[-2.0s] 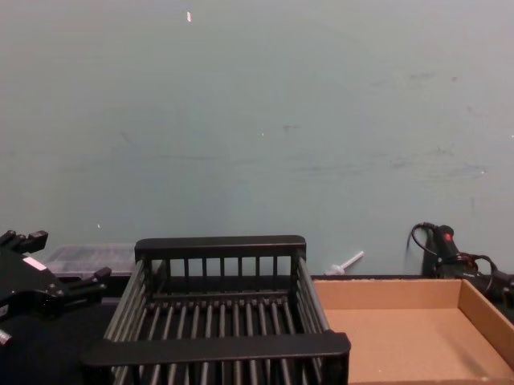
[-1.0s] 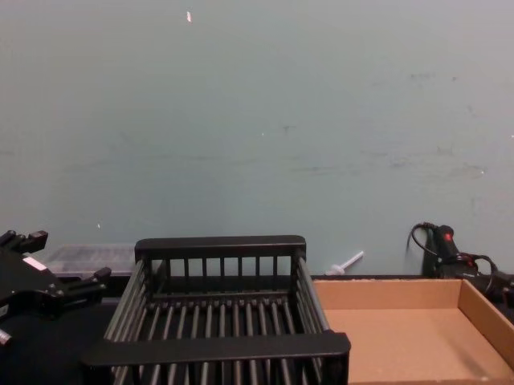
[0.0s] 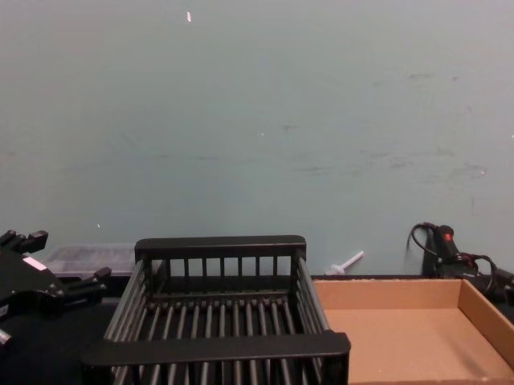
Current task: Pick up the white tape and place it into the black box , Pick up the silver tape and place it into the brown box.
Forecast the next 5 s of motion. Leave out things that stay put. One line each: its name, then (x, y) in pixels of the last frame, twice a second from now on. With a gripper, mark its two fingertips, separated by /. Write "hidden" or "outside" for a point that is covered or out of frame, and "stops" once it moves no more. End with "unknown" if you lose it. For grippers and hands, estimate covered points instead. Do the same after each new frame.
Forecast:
robot's right gripper: (500, 269)/outside (496, 275)/outside (490, 317)/outside outside outside outside outside outside outside outside outside

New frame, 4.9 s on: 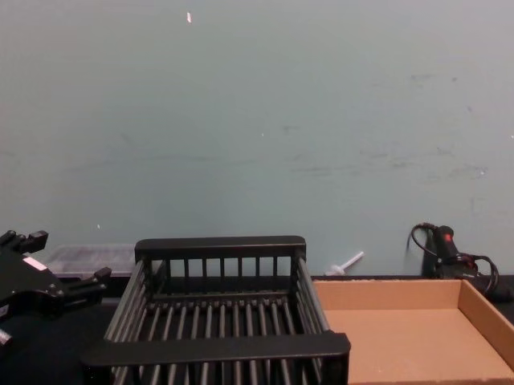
white tape roll: hidden hidden hidden (478, 348) (458, 284) (386, 221) (307, 220) (255, 230) (247, 251) (253, 293) (258, 320)
robot's right gripper: outside outside outside outside (490, 251)/(496, 248) (410, 193)/(415, 190) (316, 172)/(321, 169) (272, 198)/(278, 194) (268, 217)/(273, 213) (267, 220)/(273, 215) (253, 227)/(281, 206)

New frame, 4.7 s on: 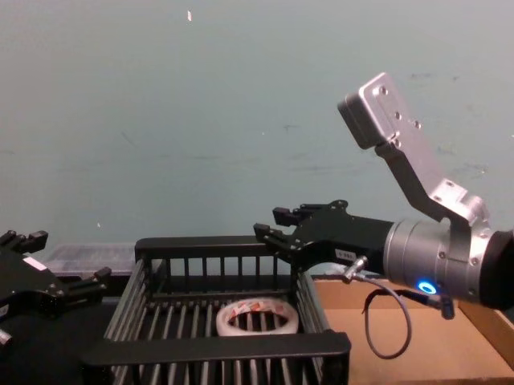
robot's right gripper: (262, 222)/(275, 212) (249, 230)/(284, 203) (245, 233)/(290, 200) (257, 224)/(302, 192) (308, 222)/(355, 192) (366, 253)/(415, 222) (381, 339)/(430, 302) outside/(401, 380) outside outside outside

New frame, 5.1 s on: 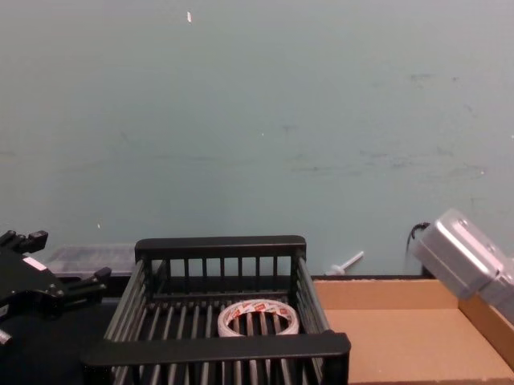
silver tape roll: hidden hidden hidden hidden hidden (373, 383) (423, 317) (427, 274) (412, 279) (405, 301) (406, 322)
robot's right gripper: outside outside outside outside outside (369, 377)/(376, 368) (425, 289)/(433, 283) (443, 242)/(452, 239) (419, 261)/(428, 258) (413, 285)/(421, 283) (408, 284)/(425, 279)

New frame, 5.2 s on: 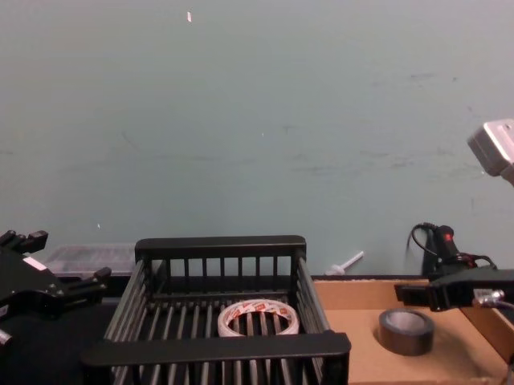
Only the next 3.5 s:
robot's right gripper: (402, 285)/(429, 278) (392, 288)/(440, 275) (392, 284)/(441, 270) (420, 242)/(474, 228) (443, 246)/(502, 230) (444, 253)/(504, 237) stops

